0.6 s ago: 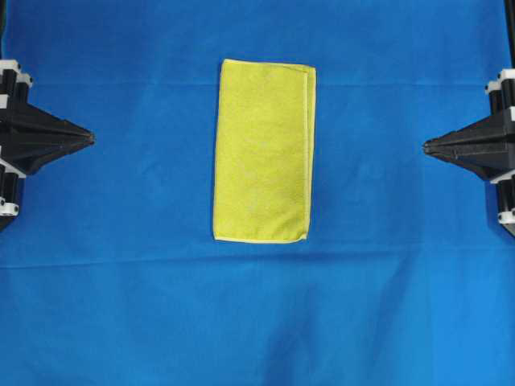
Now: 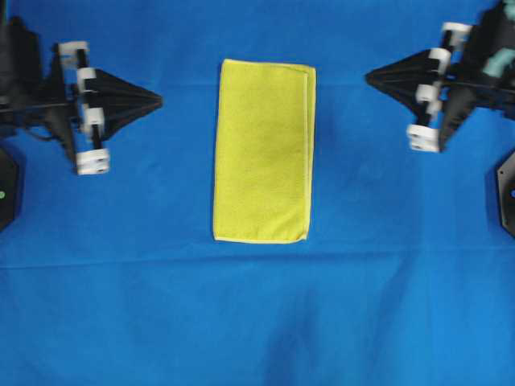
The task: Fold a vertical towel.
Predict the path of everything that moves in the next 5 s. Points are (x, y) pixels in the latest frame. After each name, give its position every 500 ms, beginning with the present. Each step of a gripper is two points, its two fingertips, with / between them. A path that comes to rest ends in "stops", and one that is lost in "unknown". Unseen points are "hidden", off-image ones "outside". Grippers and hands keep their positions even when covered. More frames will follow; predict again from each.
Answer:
yellow towel: (264, 151) (264, 151) (264, 151) (265, 150) (266, 146) (269, 126) (272, 119) (274, 133) (273, 148) (273, 160) (273, 160)
robot's left gripper: (157, 99)/(158, 106) (202, 60)/(220, 101) (221, 53)/(240, 87) (232, 69)/(236, 75) (231, 69)/(235, 76) (237, 34)/(241, 41) (234, 31)/(238, 39) (235, 74)/(238, 82) (233, 148)/(234, 157) (233, 177)/(234, 185) (233, 170)/(235, 195)
robot's right gripper: (367, 89)/(372, 73) (309, 82)/(328, 43) (294, 83)/(312, 48) (301, 78)/(308, 64) (302, 76)/(309, 62) (309, 53)/(317, 39) (308, 34)/(316, 20) (311, 71)/(318, 55) (312, 143)/(316, 127) (308, 168)/(311, 152) (306, 192)/(312, 150)

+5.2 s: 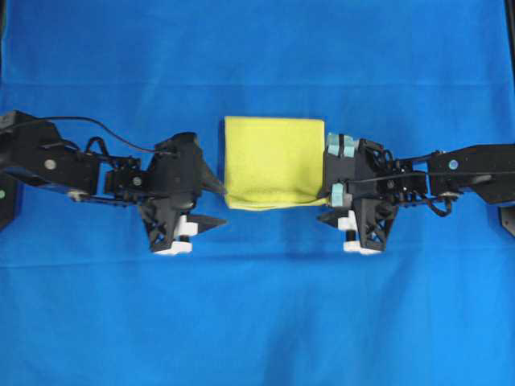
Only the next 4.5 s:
robot's left gripper: (228, 185)/(228, 221) (211, 193)/(206, 234) (144, 159)/(136, 208) (65, 131)/(56, 180) (48, 131)/(43, 175) stops
robot's right gripper: (316, 224)/(317, 184) (324, 224)/(323, 178) (387, 196)/(382, 140) (454, 172)/(450, 115) (456, 164)/(457, 115) (455, 165)/(457, 116) (454, 166)/(456, 117) stops

